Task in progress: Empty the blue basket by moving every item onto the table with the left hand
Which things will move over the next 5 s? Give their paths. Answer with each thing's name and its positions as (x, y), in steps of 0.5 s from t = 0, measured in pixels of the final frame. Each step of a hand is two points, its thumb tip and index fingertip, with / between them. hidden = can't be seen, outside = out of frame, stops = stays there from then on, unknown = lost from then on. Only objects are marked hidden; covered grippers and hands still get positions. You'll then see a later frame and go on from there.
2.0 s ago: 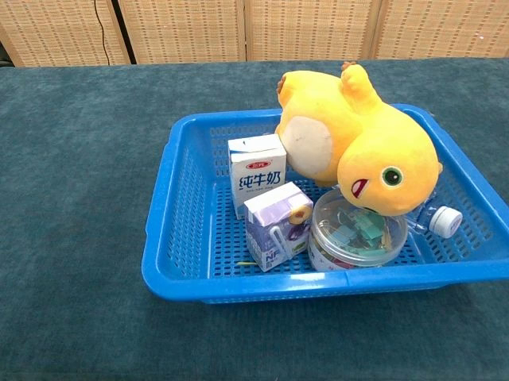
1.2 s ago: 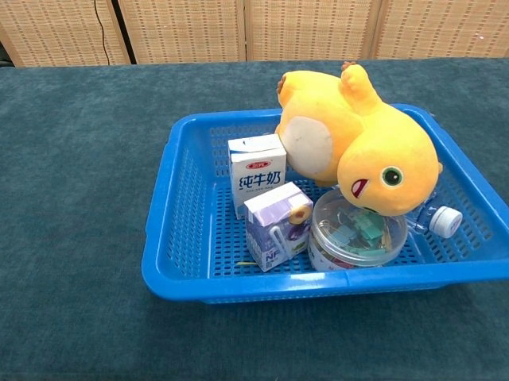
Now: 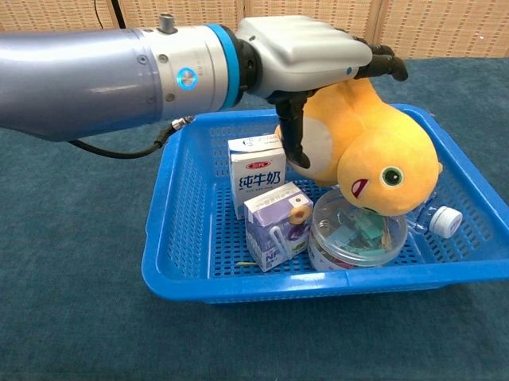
yellow plush dinosaur: (360, 140) (355, 133) (248, 0) (115, 19) (138, 107) (147, 131) stops
white milk carton: (257, 175) (246, 181) (259, 183) (259, 183) (259, 183) (259, 183) (259, 183) (259, 183) (251, 164) (166, 29) (83, 89)
left five-fingered robot hand: (307, 165)/(404, 78) (337, 150)/(383, 94) outside outside (134, 55)/(175, 0) (205, 149)/(289, 66) (244, 200)/(338, 120) (252, 201)/(324, 143) (257, 170)/(286, 145) (162, 13)/(187, 0) (75, 76)/(99, 49)

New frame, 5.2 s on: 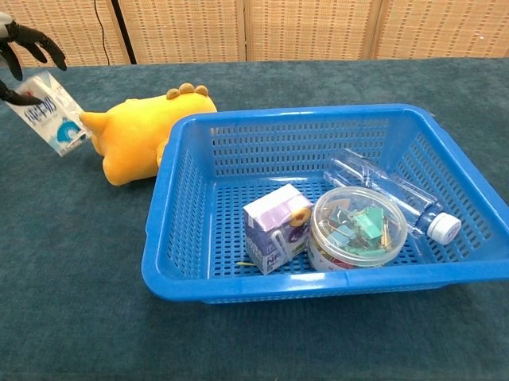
white milk carton: (49, 113) (54, 129) stops
purple juice carton: (278, 229) (278, 229) (278, 229) (278, 229) (278, 229) (274, 227) (275, 218) (277, 120) (99, 79) (30, 135) (9, 189)
left five-fingered robot hand: (41, 102)/(64, 68) (5, 112)/(41, 14) (138, 145)/(213, 17) (288, 225)/(357, 108) (278, 241)/(338, 136) (263, 248)/(315, 166) (264, 239)/(300, 187) (265, 142)/(301, 75) (83, 95)/(112, 36) (20, 90)/(46, 19) (9, 104)/(40, 0)

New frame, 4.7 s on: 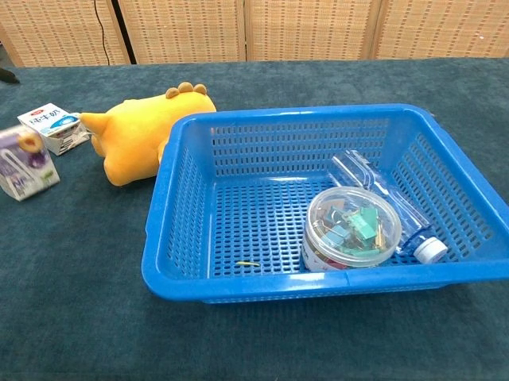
purple juice carton: (23, 162) (0, 206) (0, 206) (0, 206) hidden hidden (0, 206) stops
clear jar of binder clips: (351, 233) (351, 233) (351, 233) (351, 233) (351, 233) (352, 225) (318, 114) (121, 80) (43, 101) (51, 166) (69, 207)
left five-fingered robot hand: (18, 81)/(44, 0) (3, 119)/(38, 0) (190, 185)/(297, 78) (297, 255)/(406, 170) (319, 267)/(415, 190) (327, 257)/(397, 195) (292, 148)/(363, 66) (96, 109)/(148, 32) (17, 127)/(62, 55) (24, 195)/(81, 122) (26, 225)/(100, 133)

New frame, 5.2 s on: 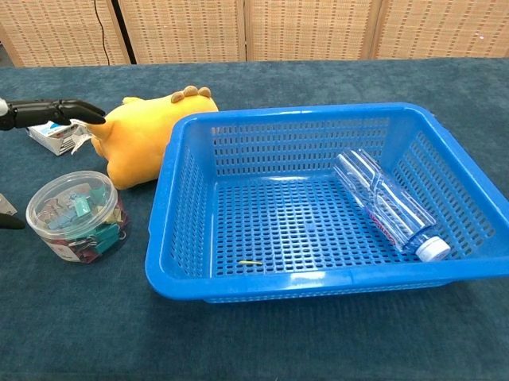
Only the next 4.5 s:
clear plastic water bottle: (388, 204) (388, 204) (388, 204) (388, 204) (388, 204) (380, 206) (310, 90) (110, 63) (9, 107) (28, 156)
left five-fingered robot hand: (24, 225)/(104, 121) (127, 167)/(220, 54) (258, 194)/(346, 108) (304, 213)/(384, 142) (321, 225)/(394, 163) (335, 208)/(362, 180) (261, 107)/(291, 64) (113, 83)/(130, 51) outside (0, 171)/(19, 135)

